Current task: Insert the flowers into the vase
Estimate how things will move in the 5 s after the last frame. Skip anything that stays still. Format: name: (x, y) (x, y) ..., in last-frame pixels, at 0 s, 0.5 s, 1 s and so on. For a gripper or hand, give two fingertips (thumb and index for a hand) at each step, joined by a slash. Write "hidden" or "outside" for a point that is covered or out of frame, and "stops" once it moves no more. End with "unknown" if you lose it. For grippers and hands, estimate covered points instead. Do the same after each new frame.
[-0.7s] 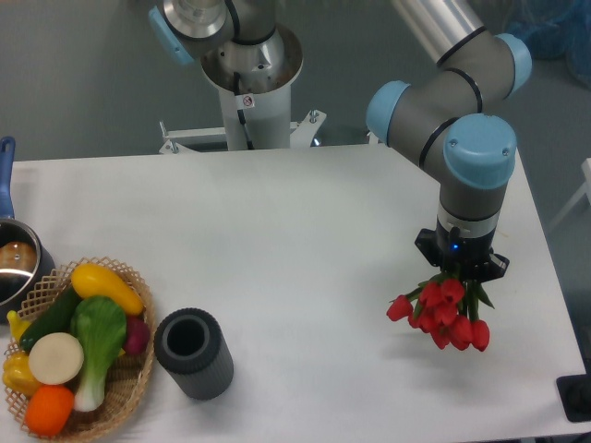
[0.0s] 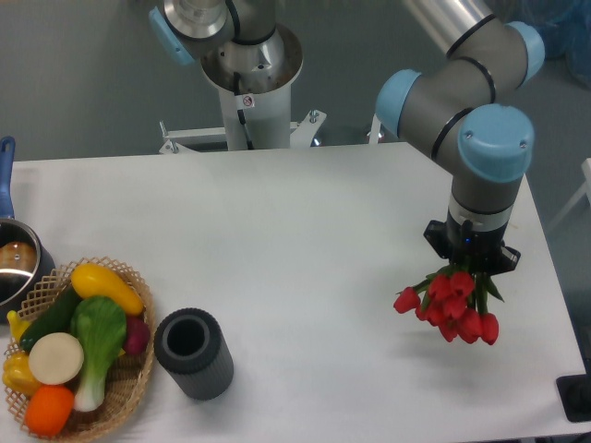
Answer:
red tulip bouquet: (452, 303) (444, 312) (437, 321) (389, 342) (319, 343) (258, 322) (206, 305) (165, 306) (141, 319) (133, 333) (131, 343)
gripper: (463, 274)/(462, 274) (468, 271)/(468, 271) (446, 293)/(446, 293) (396, 326)/(396, 326) (335, 330)/(334, 330) (271, 323)/(266, 319) (221, 299)/(216, 294) (184, 311)/(179, 305) (162, 323)/(158, 317) (152, 334)/(148, 329) (149, 342)/(146, 336)

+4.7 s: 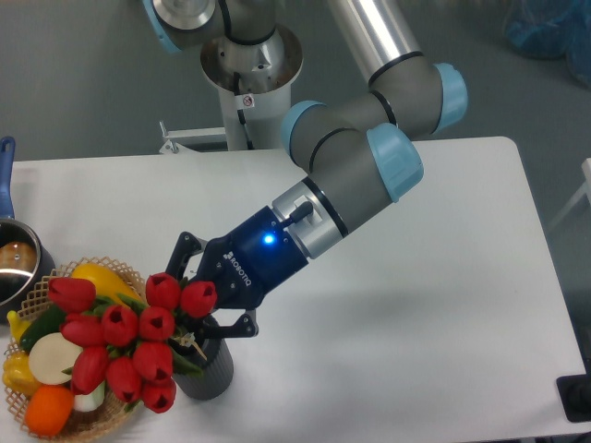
red tulip bouquet: (132, 340) (131, 346) (130, 352) (130, 359) (131, 359) (138, 354) (155, 331) (185, 307) (184, 301) stops
human hand: outside outside outside outside outside outside outside outside outside (210, 429)/(220, 425) (191, 392)/(233, 376)
gripper: (150, 341)/(146, 335) (147, 343)/(144, 338) (148, 345)/(145, 340) (150, 355)/(147, 351) (156, 360)/(152, 354) (161, 353)/(156, 344) (188, 361)/(166, 327) (215, 351)/(185, 310) (252, 334)/(211, 288) (320, 308)/(271, 268) (411, 275)/(353, 243)

